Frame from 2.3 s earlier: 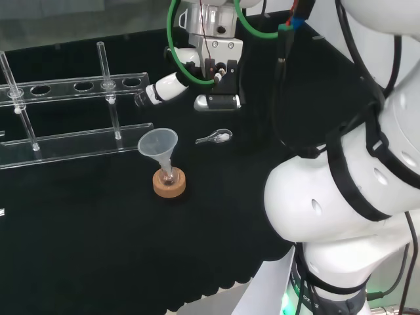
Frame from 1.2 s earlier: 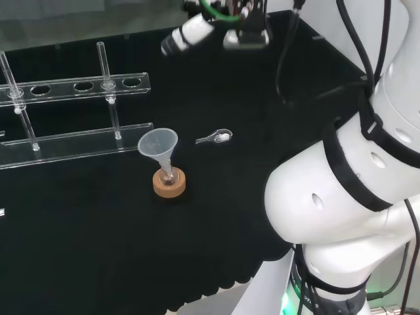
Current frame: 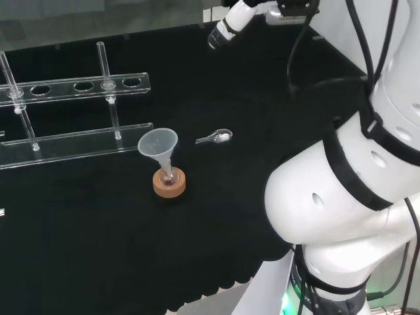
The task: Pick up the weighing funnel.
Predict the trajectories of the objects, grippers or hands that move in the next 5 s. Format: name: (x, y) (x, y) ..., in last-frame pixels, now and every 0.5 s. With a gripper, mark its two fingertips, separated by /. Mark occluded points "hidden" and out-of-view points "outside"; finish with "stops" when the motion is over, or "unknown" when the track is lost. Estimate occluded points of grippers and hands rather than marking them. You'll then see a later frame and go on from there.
robot gripper: (213, 49)/(209, 41) (213, 72)/(209, 64) (212, 92)/(209, 83) (214, 100)/(212, 92) (216, 100)/(214, 91) (215, 103)/(212, 95) (212, 111)/(210, 102) (212, 122)/(211, 113) (212, 136)/(211, 127) (214, 143)/(213, 133) (216, 145)/(214, 134)

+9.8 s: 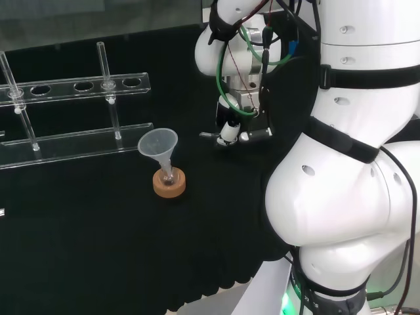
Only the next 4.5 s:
glass weighing funnel: (219, 136) (220, 136) (221, 135) (222, 133) (225, 128) (230, 121) (230, 115) (216, 108) (203, 102) (192, 96)
robot gripper: (220, 147)/(220, 136) (222, 146)/(221, 136) (223, 145)/(222, 135) (225, 143)/(224, 133) (229, 138)/(228, 128) (234, 132)/(233, 121) (234, 125)/(234, 115) (221, 119)/(221, 108) (209, 112)/(208, 102) (198, 107)/(198, 96)

